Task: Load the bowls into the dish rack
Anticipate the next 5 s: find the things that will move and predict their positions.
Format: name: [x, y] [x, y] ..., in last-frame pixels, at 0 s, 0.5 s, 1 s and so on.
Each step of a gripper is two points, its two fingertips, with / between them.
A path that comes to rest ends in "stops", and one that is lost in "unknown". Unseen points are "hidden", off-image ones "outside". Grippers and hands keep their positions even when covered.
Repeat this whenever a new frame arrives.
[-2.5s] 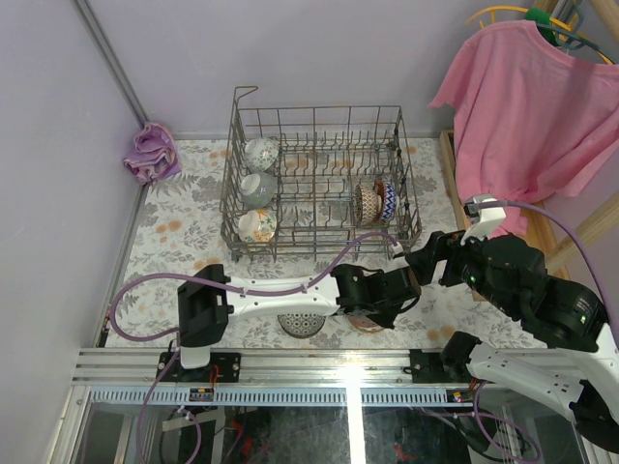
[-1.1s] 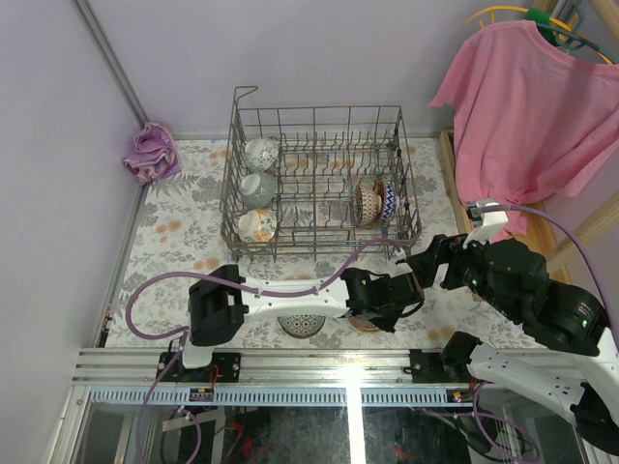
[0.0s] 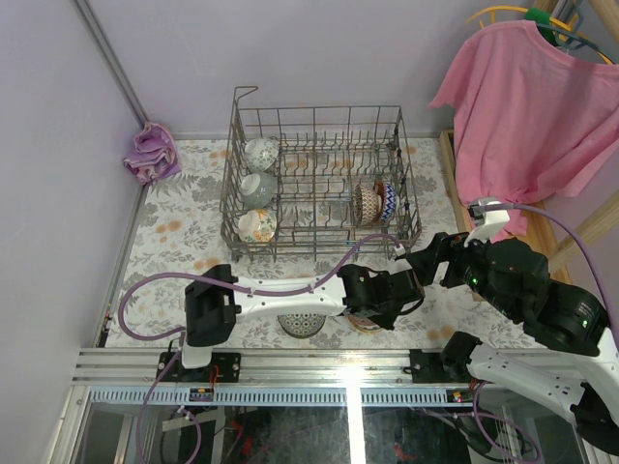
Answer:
black-dotted bowl with red interior: [369, 305] [369, 299] [368, 272] [361, 196] [350, 187] [357, 183] [352, 183] [353, 189] [353, 189] [354, 189] [349, 183]
left gripper: [391, 328]/[385, 323] [390, 322]/[385, 318] [388, 294]/[383, 292] [375, 200]/[370, 203] [353, 183]/[349, 186] [354, 179]/[351, 182] [347, 177]/[344, 180] [346, 182]/[343, 185] [346, 183]/[343, 186] [347, 183]/[344, 186] [342, 177]/[339, 180]
right gripper: [406, 256]/[424, 285] [420, 259]/[440, 292] [431, 261]/[452, 297] [431, 260]/[452, 296] [427, 259]/[447, 294] [414, 257]/[433, 290] [405, 254]/[425, 285] [399, 252]/[417, 282] stops

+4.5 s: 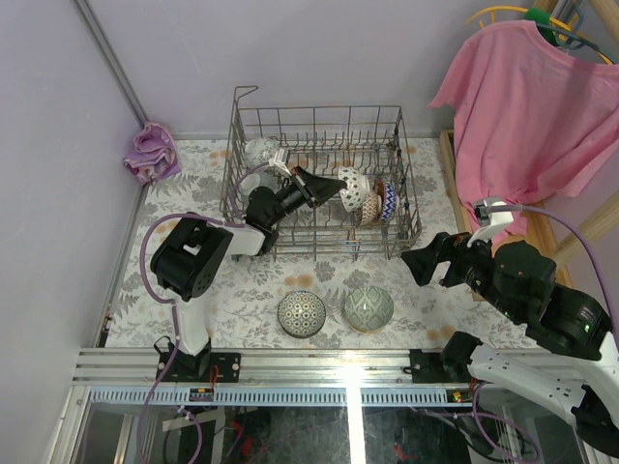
black-dotted bowl with red interior: [354, 188] [348, 183] [348, 182] [338, 187] [341, 185] [350, 182] [354, 186] [349, 191] [347, 195] [346, 198] [345, 201]
left gripper: [347, 183]/[344, 186] [341, 177]/[339, 180] [341, 175]/[339, 178] [334, 179]/[331, 182] [336, 175]/[333, 178] [344, 172]/[341, 175] [348, 176]/[345, 179] [345, 180]/[343, 182] [343, 183]/[340, 186] [341, 186]/[338, 189] [340, 188]/[337, 190]

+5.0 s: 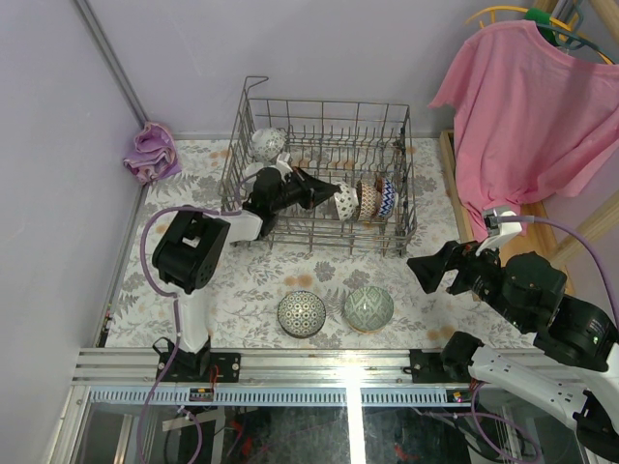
right gripper: [407, 261]/[427, 293] [407, 262]/[427, 293] [406, 262]/[426, 294] [400, 261]/[420, 292] [395, 260]/[414, 289] [390, 259]/[410, 288] [388, 259]/[408, 287] [385, 259]/[405, 287] [383, 259]/[403, 286] [381, 261]/[401, 288] [387, 265]/[409, 293]

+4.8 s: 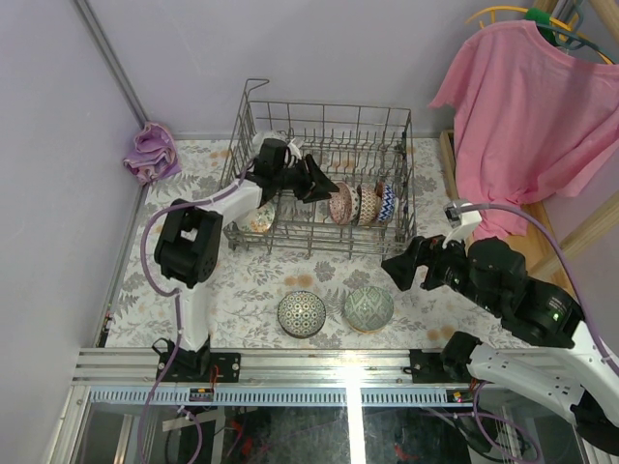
left gripper: [339, 189]/[330, 197] [359, 187]/[347, 196] [360, 184]/[349, 192] [358, 181]/[346, 190] [357, 184]/[347, 191] [360, 190]/[355, 193] [358, 192]/[354, 194] stops
right gripper: [381, 263]/[402, 290] [394, 268]/[417, 297] [399, 270]/[422, 301] [401, 272]/[425, 303] [401, 272]/[425, 303] [401, 271]/[424, 302] [398, 270]/[420, 300] [391, 268]/[412, 297] [386, 267]/[406, 295] [381, 265]/[401, 292] [369, 260]/[386, 284]

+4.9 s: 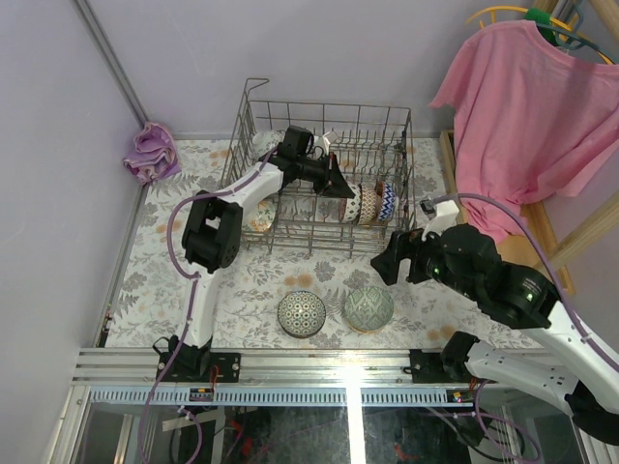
left gripper: [355, 195]/[351, 197] [354, 194]/[350, 196] [352, 191]/[349, 193] [351, 186]/[347, 188] [351, 184]/[346, 187] [350, 185]/[341, 191] [348, 184]/[338, 192] [349, 181]/[337, 191] [345, 169]/[332, 179] [339, 159]/[324, 169] [342, 177]/[325, 179]
right gripper: [370, 261]/[388, 285] [357, 254]/[372, 275] [348, 248]/[361, 268] [346, 248]/[360, 268] [346, 249]/[361, 268] [347, 249]/[363, 269] [348, 250]/[364, 270] [350, 251]/[366, 272] [353, 251]/[370, 273] [360, 252]/[379, 276] [378, 256]/[400, 284]

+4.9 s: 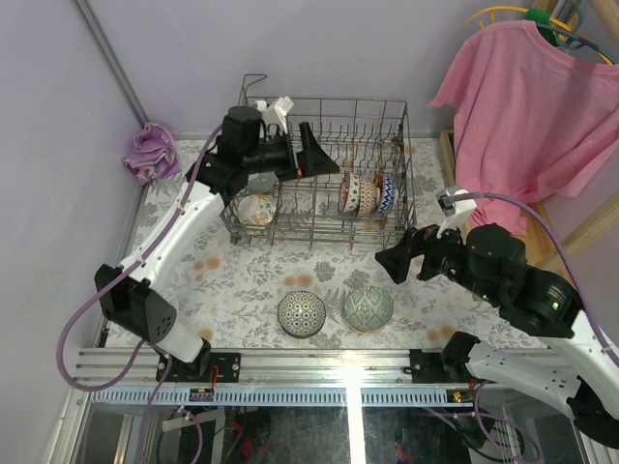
white bowl with green patterned interior: [368, 308] [368, 308] [368, 308] [368, 308] [368, 308] [370, 304] [377, 276] [382, 193] [360, 166] [343, 169] [337, 174]
left gripper: [339, 169]/[323, 172] [362, 231]/[342, 226] [385, 293]/[361, 280] [396, 332]/[372, 313] [392, 331]/[376, 316] [395, 325]/[389, 319] [400, 292]/[394, 290] [395, 199]/[390, 202] [365, 165]/[361, 168] [345, 161]/[341, 163] [338, 164]/[335, 167]
right gripper: [375, 255]/[398, 283] [397, 258]/[421, 290] [418, 261]/[444, 297] [427, 261]/[453, 298] [419, 258]/[443, 294] [418, 258]/[441, 293] [421, 257]/[445, 294] [424, 255]/[449, 293] [425, 258]/[450, 296] stops

